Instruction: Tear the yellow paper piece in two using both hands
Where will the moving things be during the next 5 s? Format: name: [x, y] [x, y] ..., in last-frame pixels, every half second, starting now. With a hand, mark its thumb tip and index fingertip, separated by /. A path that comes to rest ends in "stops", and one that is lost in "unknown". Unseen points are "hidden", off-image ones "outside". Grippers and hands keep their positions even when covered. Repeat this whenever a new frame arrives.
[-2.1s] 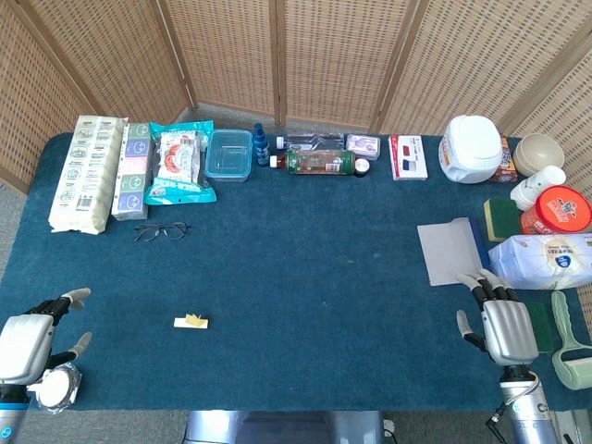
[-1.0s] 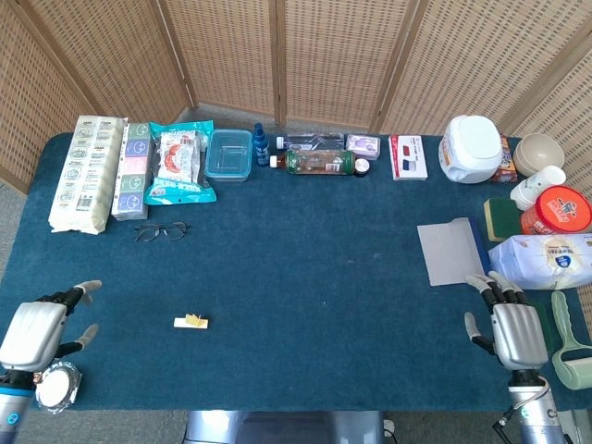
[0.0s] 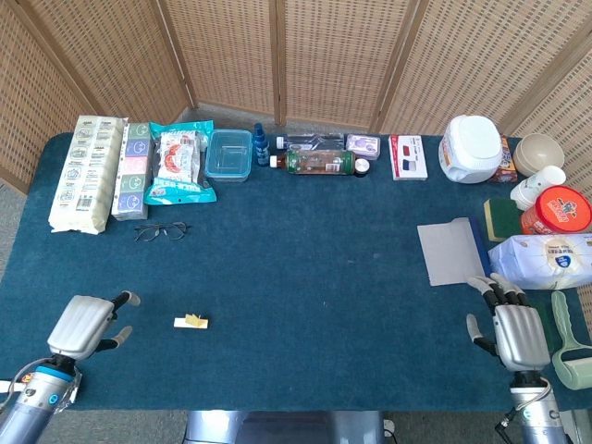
pale yellow paper strip: [191, 323] [191, 323] [191, 323] [191, 323] [191, 323] [191, 323] [190, 323] [187, 320] [180, 306] [201, 283] [241, 270]
small folded yellow paper piece: [194, 320] [194, 320] [194, 320] [194, 320] [194, 320] [194, 320] [194, 321] [191, 320] [184, 306] [204, 284] [244, 272]
left robot hand: [130, 328]/[137, 302] [151, 330]/[157, 308] [165, 330]/[171, 312] [171, 329]/[176, 313] [174, 328]/[178, 314] [178, 328]/[182, 314] [179, 328]/[183, 315] [176, 326]/[179, 313] [168, 311]/[171, 298] [188, 284]/[193, 272] [229, 267]/[236, 258]
right robot hand: [470, 315]/[468, 280] [473, 317]/[471, 282] [476, 317]/[474, 282] [477, 317]/[475, 281] [476, 316]/[475, 280] [480, 317]/[479, 281] [482, 318]/[481, 282] [481, 318]/[480, 282] [463, 315]/[462, 280] [412, 306]/[406, 271] [367, 295]/[358, 263]

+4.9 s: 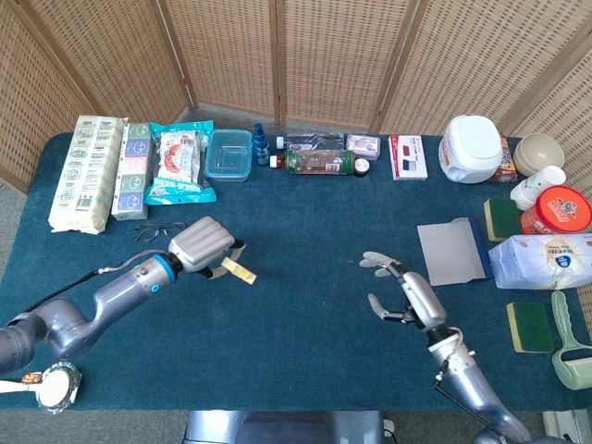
pale yellow paper strip: [239, 270] [253, 269] [262, 271] [268, 277] [271, 281] stops
small folded yellow paper piece: [241, 272] [255, 271] [265, 274] [272, 280] [274, 283] [277, 286] [278, 286] [278, 289] stops
left robot hand: [227, 267]/[233, 258] [240, 266]/[248, 257] [250, 267]/[257, 259] [257, 273]/[265, 265] [260, 277]/[266, 269] [263, 279]/[269, 272] stops
right robot hand: [370, 296]/[361, 264] [355, 292]/[345, 258] [339, 286]/[330, 261] [326, 287]/[316, 268] [306, 294]/[295, 271] [296, 297]/[285, 274] [291, 299]/[280, 277] [289, 299]/[278, 277] [287, 302]/[276, 279] [287, 302]/[278, 284] [285, 301]/[279, 290]

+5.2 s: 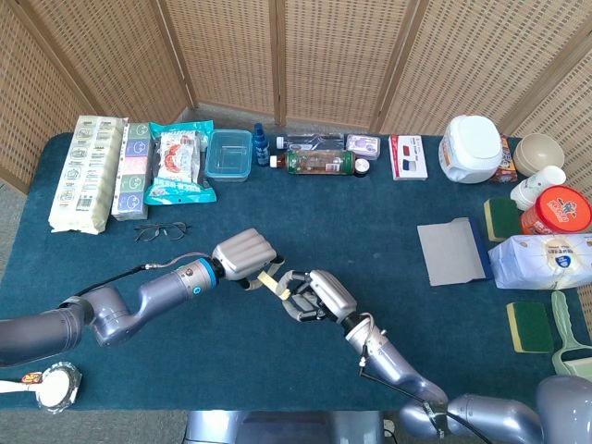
pale yellow paper strip: [273, 285] [273, 286] [271, 287] [268, 287] [262, 286] [250, 279] [247, 270] [253, 268] stops
small folded yellow paper piece: [282, 292] [284, 294] [285, 295] [285, 294] [287, 293] [304, 293] [317, 296] stops
left robot hand: [263, 280]/[269, 274] [263, 282]/[270, 275] [262, 283]/[269, 276] [258, 283]/[265, 276] [252, 283]/[259, 275] [239, 276]/[245, 268] [236, 267]/[242, 259] [241, 268]/[257, 250] [230, 267]/[259, 231] [189, 263]/[208, 218] [112, 298]/[115, 246]
right robot hand: [284, 301]/[279, 292] [283, 300]/[281, 295] [284, 298]/[283, 295] [286, 297]/[284, 293] [290, 296]/[288, 292] [303, 292]/[302, 287] [328, 293]/[320, 251] [341, 287]/[339, 238] [354, 279]/[353, 231] [376, 272]/[372, 228] [422, 285]/[417, 251]

